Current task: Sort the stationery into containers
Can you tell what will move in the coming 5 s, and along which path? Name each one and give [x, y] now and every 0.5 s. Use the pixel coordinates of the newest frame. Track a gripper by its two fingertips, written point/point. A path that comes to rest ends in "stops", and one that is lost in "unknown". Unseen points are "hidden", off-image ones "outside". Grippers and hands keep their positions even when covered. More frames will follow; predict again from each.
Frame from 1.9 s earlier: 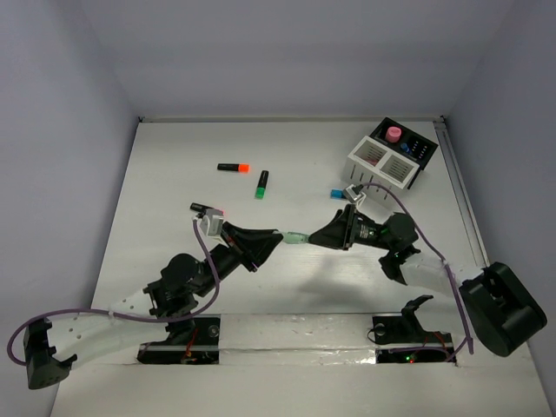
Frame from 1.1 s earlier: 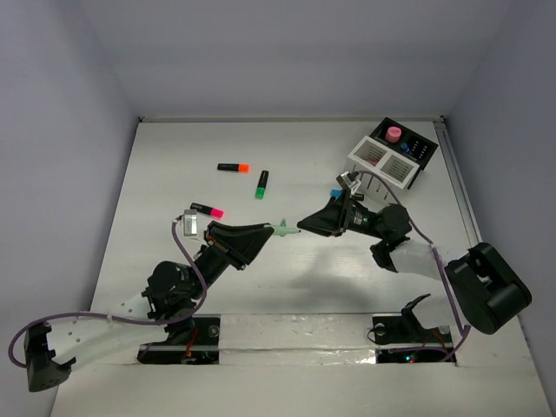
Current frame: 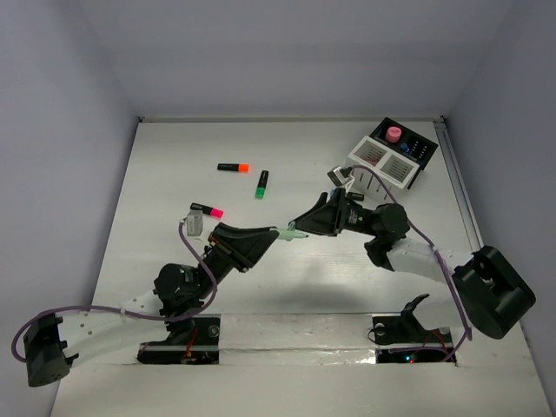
pale green highlighter: [289, 234] [284, 234] [280, 233] [279, 232] [278, 232] [276, 230] [275, 227] [280, 231] [285, 230] stops
robot's left gripper: [277, 227]/[277, 229] [272, 228]/[272, 230] [269, 227]/[269, 229] [266, 225]/[266, 227] [266, 224]/[266, 227] [265, 223]/[264, 225] [264, 222]/[264, 223] [269, 227]/[270, 228] [276, 227]/[277, 228] [276, 223]/[277, 224] [286, 212]/[288, 213]
robot's right gripper: [296, 222]/[289, 223] [296, 222]/[290, 223] [296, 223]/[294, 223] [297, 223]/[295, 223] [301, 225]/[298, 224] [302, 228]/[300, 227] [303, 229]/[302, 228] [306, 234]/[305, 232] [300, 235]/[300, 234] [298, 233]/[298, 232] [290, 241]/[290, 240]

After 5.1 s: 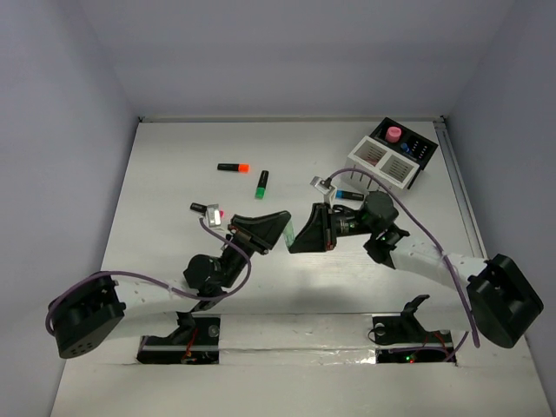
pale green highlighter: [288, 229] [285, 227] [282, 223] [297, 230] [358, 171] hidden hidden hidden hidden hidden hidden
translucent green cap: [289, 236] [289, 232] [289, 225] [301, 233] [361, 175] hidden hidden hidden hidden hidden hidden
robot's left gripper: [290, 214]/[291, 215] [275, 218]/[277, 219] [275, 217]/[276, 218] [289, 219]/[292, 220] [352, 158]/[356, 160] [371, 145]/[375, 146] [369, 143]/[373, 144] [353, 140]/[376, 147] [252, 175]/[276, 171] [190, 217]/[209, 200] [195, 213]/[211, 200]
robot's right gripper: [288, 245]/[287, 244] [295, 231]/[295, 230] [294, 227]/[294, 226] [309, 220]/[315, 209] [366, 209]/[366, 209] [364, 223]/[364, 223] [360, 225]/[360, 225] [351, 225]/[355, 225] [340, 227]/[349, 224] [328, 236]/[339, 231] [325, 240]/[334, 235]

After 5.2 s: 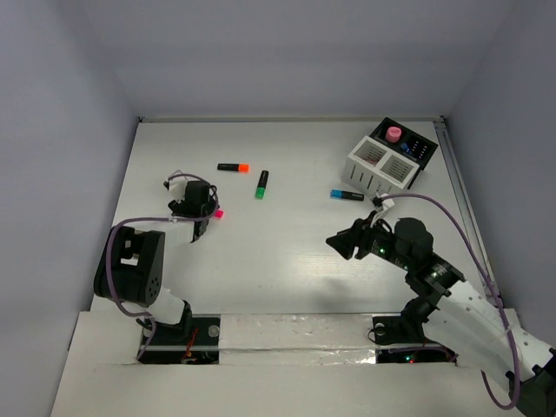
black highlighter with pink cap: [207, 210] [208, 208] [221, 213] [231, 218] [235, 221] [241, 227] stops
black highlighter with green cap: [261, 184] [261, 184] [261, 184] [261, 184] [261, 184] [265, 184] [285, 184] [296, 186] stops
robot's left gripper: [194, 213]/[208, 202] [200, 204]/[206, 200] [211, 209]/[217, 206] [225, 214]/[231, 212] [229, 211]/[235, 210] [237, 216]/[242, 216] stops
robot's right gripper: [325, 239]/[335, 234] [325, 239]/[338, 232] [318, 242]/[333, 237] [287, 199]/[306, 197] [266, 177]/[286, 175] [264, 178]/[274, 176] [277, 168]/[277, 168] [286, 162]/[303, 160] [290, 183]/[306, 174] [293, 178]/[296, 176] [308, 153]/[315, 152]

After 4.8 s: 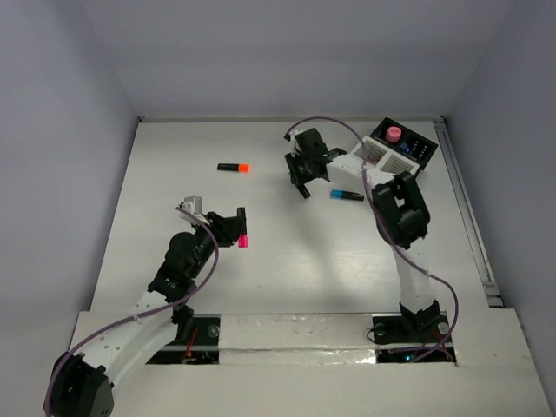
black highlighter with pink cap: [242, 228] [247, 229] [256, 226] [272, 216] [293, 199] [356, 148] [398, 143] [402, 155] hidden hidden [394, 172]
black highlighter with green cap: [300, 185] hidden hidden hidden [390, 170] [390, 170] [390, 170] [390, 170] hidden hidden [386, 171]
robot's left gripper: [238, 217]/[243, 217] [242, 217]/[247, 217] [249, 219]/[254, 220] [256, 216]/[262, 216] [290, 187]/[296, 188] [355, 134]/[362, 136] [399, 130]/[406, 133] [406, 142]/[412, 145] [407, 144]/[412, 147] [403, 148]/[411, 152] [332, 128]/[343, 128]
robot's right gripper: [294, 179]/[299, 177] [376, 128]/[384, 129] [413, 146]/[420, 149] [401, 142]/[421, 151] [415, 151]/[415, 151] [417, 187]/[417, 187] [412, 190]/[412, 190] [410, 193]/[410, 193] [411, 194]/[411, 194] [411, 194]/[411, 194] [406, 196]/[406, 196]

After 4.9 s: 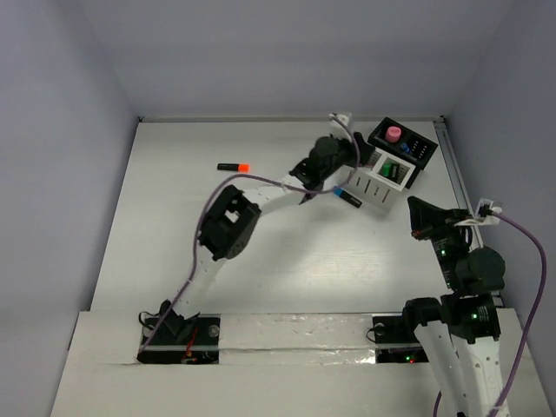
black highlighter with orange cap: [233, 168] hidden [233, 168] [234, 167] [232, 163] [229, 163] [291, 152] [339, 137] [383, 148] [397, 154] [399, 157]
robot's left gripper: [363, 143]/[373, 145] [265, 130]/[282, 121] [217, 164]/[233, 149] [220, 166]/[231, 156] [219, 157]/[226, 153] [221, 157]/[226, 155] [293, 140]/[298, 140] [331, 118]/[336, 117] [401, 129]/[405, 131] [404, 136]/[407, 137] [402, 140]/[406, 141]
robot's right gripper: [409, 195]/[409, 195] [395, 198]/[395, 198] [377, 203]/[377, 203] [375, 204]/[375, 204] [374, 204]/[374, 204] [373, 204]/[374, 204] [373, 206]/[374, 206] [379, 207]/[379, 207] [391, 204]/[392, 204] stops

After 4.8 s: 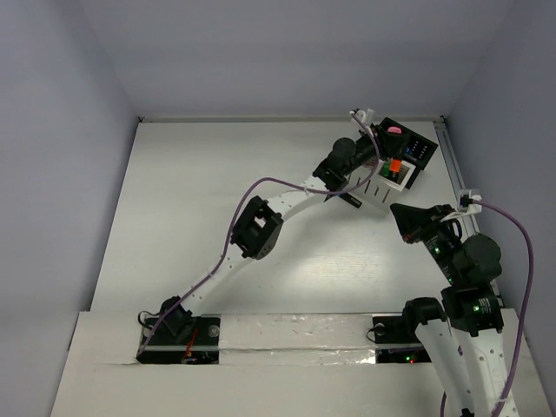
black highlighter with orange cap: [398, 154] [400, 162] [402, 170] [402, 172] [402, 172] [402, 172] [402, 172] [403, 171] hidden hidden hidden
black highlighter with blue cap: [347, 197] [347, 197] [347, 197] [347, 197] [347, 197] [346, 198] [339, 202] [326, 209] [344, 177] [366, 141] hidden
robot's left gripper: [404, 134]/[408, 136] [400, 142]/[406, 144] [384, 138]/[402, 145] [278, 120]/[306, 131] [258, 199]/[280, 206] [267, 215]/[286, 228] [267, 215]/[285, 230] [268, 216]/[285, 231] [259, 215]/[278, 229] stops
robot's right gripper: [391, 203]/[391, 203] [391, 203]/[391, 203] [393, 202]/[393, 202] [358, 212]/[358, 212] [332, 200]/[347, 198] [334, 199]/[349, 191] [322, 201]/[330, 196] [317, 205]/[328, 198] [314, 198]/[320, 195] [395, 125]/[403, 127] [404, 141]/[412, 144]

